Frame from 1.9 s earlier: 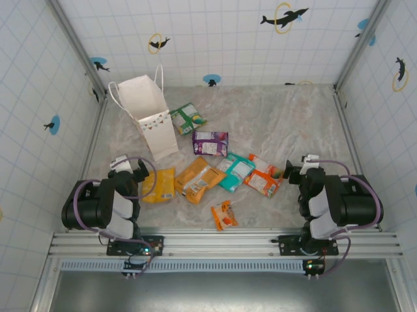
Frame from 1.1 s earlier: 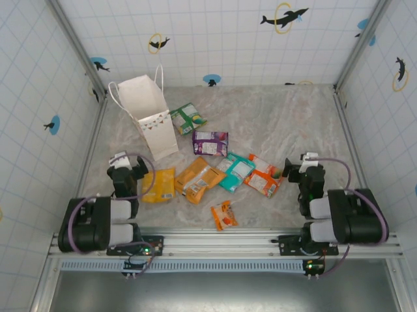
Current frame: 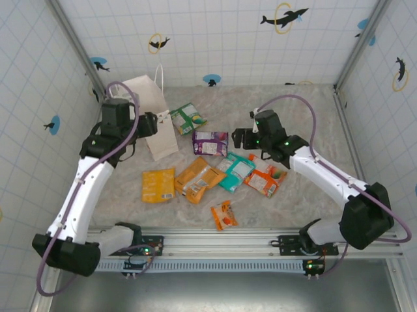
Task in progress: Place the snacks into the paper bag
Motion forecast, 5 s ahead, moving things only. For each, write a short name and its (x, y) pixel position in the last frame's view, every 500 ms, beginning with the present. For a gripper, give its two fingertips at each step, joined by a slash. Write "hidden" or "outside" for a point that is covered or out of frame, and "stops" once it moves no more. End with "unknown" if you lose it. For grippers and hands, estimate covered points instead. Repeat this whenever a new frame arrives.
white paper bag: (147, 116) (147, 116) (147, 116) (147, 116) (145, 117) (145, 118) (145, 121) (139, 127) stops
robot's left gripper: (139, 121)/(156, 118) (153, 103)/(168, 97) (157, 96)/(173, 90) (161, 103)/(171, 100) (164, 102)/(165, 101) (155, 100)/(155, 100) (155, 108)/(155, 108) (150, 121)/(150, 121) (140, 120)/(154, 122) (132, 119)/(149, 118) (135, 137)/(151, 135)
robot's right gripper: (233, 135)/(255, 135) (228, 140)/(249, 141) (225, 142)/(245, 144) (223, 142)/(243, 145) (223, 143)/(243, 146) (221, 143)/(241, 144) (218, 143)/(238, 145) (215, 146)/(236, 146) (211, 149)/(232, 149) (191, 161)/(210, 160) (170, 182)/(180, 182)

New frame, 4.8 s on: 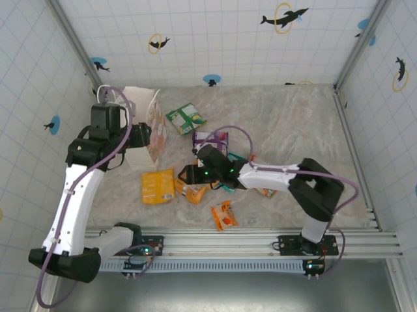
yellow snack pouch: (158, 187) (157, 187) (157, 187) (167, 180) (191, 156) (203, 139) (202, 136) (194, 124) (169, 103) (141, 80) (130, 89)
robot's left gripper: (134, 132)/(150, 130) (137, 140)/(152, 138) (136, 140)/(151, 138) (147, 142)/(160, 141) (164, 146)/(173, 147) (175, 141)/(181, 141) (184, 142)/(187, 143) (183, 136)/(183, 136) (157, 90)/(157, 90) (133, 74)/(134, 74) (127, 102)/(127, 102)
robot's right gripper: (179, 176)/(191, 175) (166, 189)/(176, 189) (166, 189)/(171, 189) (180, 185)/(180, 185) (204, 167)/(204, 167) (220, 146)/(220, 146) (216, 147)/(216, 147) (215, 148)/(218, 147) (216, 154)/(221, 152) (214, 158)/(220, 156) (214, 162)/(220, 160)

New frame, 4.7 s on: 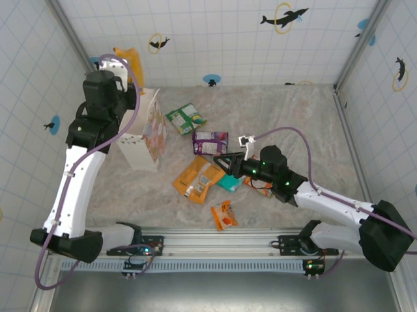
yellow snack pouch: (129, 71) (131, 102) (133, 126) (134, 132) (134, 133) hidden hidden hidden hidden hidden (134, 133)
large orange pouch with silver stripe: (198, 179) (198, 179) (198, 179) (198, 179) (198, 179) (204, 166) (209, 149) (208, 137) (205, 134) (201, 129) (165, 86)
robot's left gripper: (126, 82)/(126, 82) (128, 111)/(128, 111) (124, 108)/(136, 109) (128, 133)/(140, 131) (133, 135)/(144, 132) (138, 133)/(149, 131) (165, 127)/(176, 126) (183, 129)/(189, 126) (189, 132)/(193, 130) (188, 124)/(188, 124) (158, 85)/(158, 85)
robot's right gripper: (214, 158)/(220, 157) (213, 163)/(219, 161) (214, 167)/(222, 166) (207, 183)/(219, 186) (204, 183)/(211, 186) (208, 175)/(208, 175) (221, 150)/(221, 150) (219, 141)/(219, 141) (214, 137)/(214, 137) (212, 139)/(215, 135) (215, 147)/(219, 143)

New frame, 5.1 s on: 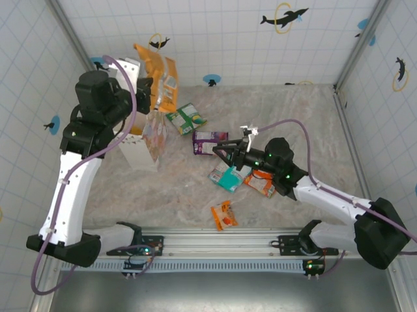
large orange pouch with silver stripe: (158, 78) (132, 65) (125, 64) (124, 82) (128, 101) (134, 117) (139, 129) stops
small orange snack packet: (224, 215) (224, 215) (224, 215) (224, 215) (224, 215) (224, 215) (224, 215) (224, 215) (223, 213) (223, 211) (214, 200)
robot's left gripper: (152, 80)/(152, 80) (132, 69)/(132, 69) (124, 67)/(124, 67) (110, 69)/(110, 69) (124, 98)/(124, 98) (119, 96)/(133, 100) (122, 106)/(138, 107) (151, 156)/(161, 153) (156, 165)/(165, 160) (157, 165)/(166, 160) (166, 164)/(173, 161)
robot's right gripper: (214, 148)/(218, 144) (210, 153)/(214, 149) (205, 157)/(209, 153) (202, 157)/(206, 153) (201, 159)/(205, 155) (201, 161)/(206, 157) (208, 172)/(216, 170) (226, 202)/(237, 201) (228, 210)/(237, 209) (227, 208)/(227, 208) (216, 186)/(217, 186)

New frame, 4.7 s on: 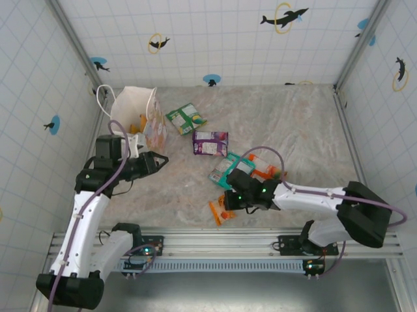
small orange snack packet: (222, 210) (209, 193) (196, 176) (183, 159) (167, 121) (152, 83) (140, 73) (139, 103) hidden hidden hidden
robot's left gripper: (159, 163)/(167, 160) (171, 164)/(177, 162) (174, 160)/(178, 161) (178, 160)/(179, 161) (168, 138)/(169, 138) (148, 87)/(149, 87) (135, 74)/(136, 74) (128, 91)/(143, 91) (140, 81)/(155, 83) (180, 121)/(189, 124) (182, 127)/(191, 130)
robot's right gripper: (225, 203)/(225, 203) (211, 170)/(211, 170) (195, 154)/(195, 154) (191, 153)/(191, 153) (193, 150)/(197, 149) (194, 158)/(200, 156) (197, 160)/(204, 159) (204, 158)/(211, 158) (230, 160)/(238, 163) (245, 176)/(253, 182) (235, 176)/(244, 184)

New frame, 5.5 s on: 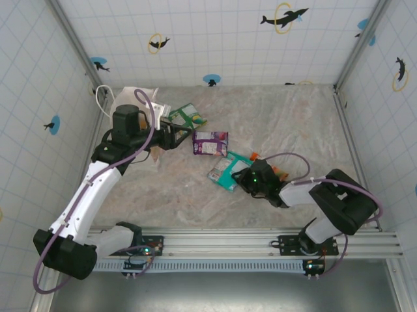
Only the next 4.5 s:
teal snack pouch: (231, 171) (232, 170) (236, 162) (230, 136) (217, 128) (214, 127) (189, 99) (157, 64) (134, 72) (132, 96)
robot's left gripper: (182, 128)/(191, 131) (182, 129)/(191, 133) (184, 138)/(192, 139) (190, 137)/(198, 137) (202, 135)/(206, 137) (205, 134)/(206, 135) (196, 109)/(199, 111) (156, 68)/(160, 69) (131, 77)/(136, 77) (131, 105)/(136, 106)
robot's right gripper: (233, 175)/(236, 179) (232, 173)/(233, 173) (240, 168)/(241, 169) (234, 140)/(234, 140) (222, 133)/(222, 132) (220, 135)/(221, 134) (230, 136)/(233, 134) (214, 153)/(218, 152) (209, 157)/(214, 155) (207, 160)/(212, 159)

